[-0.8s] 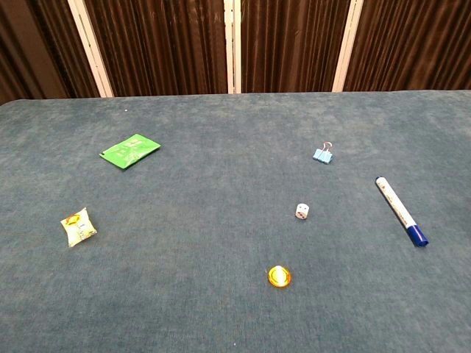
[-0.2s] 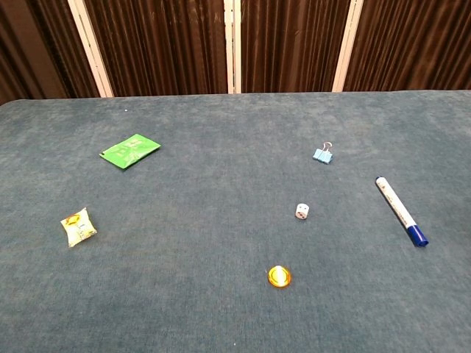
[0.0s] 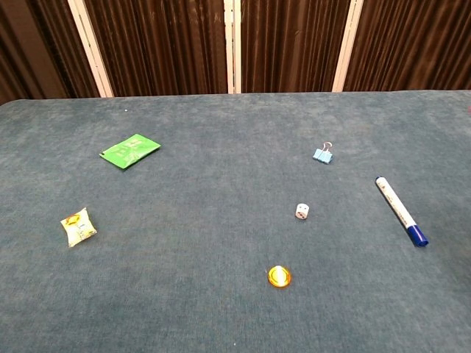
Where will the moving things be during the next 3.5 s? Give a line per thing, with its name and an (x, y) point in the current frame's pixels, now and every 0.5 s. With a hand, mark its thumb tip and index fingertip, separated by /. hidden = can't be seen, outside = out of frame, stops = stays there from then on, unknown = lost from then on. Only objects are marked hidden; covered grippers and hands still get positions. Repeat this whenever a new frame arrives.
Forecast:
white die: (302, 211) (302, 211) (302, 211) (302, 211) (302, 211) (299, 209) (292, 191) (308, 188)
right robot hand: outside (381, 193)/(358, 146) (320, 209)/(309, 174) (309, 218)/(304, 191) (304, 222)/(301, 199) (299, 217)/(300, 201) (292, 198)/(294, 182) (321, 172)/(309, 136)

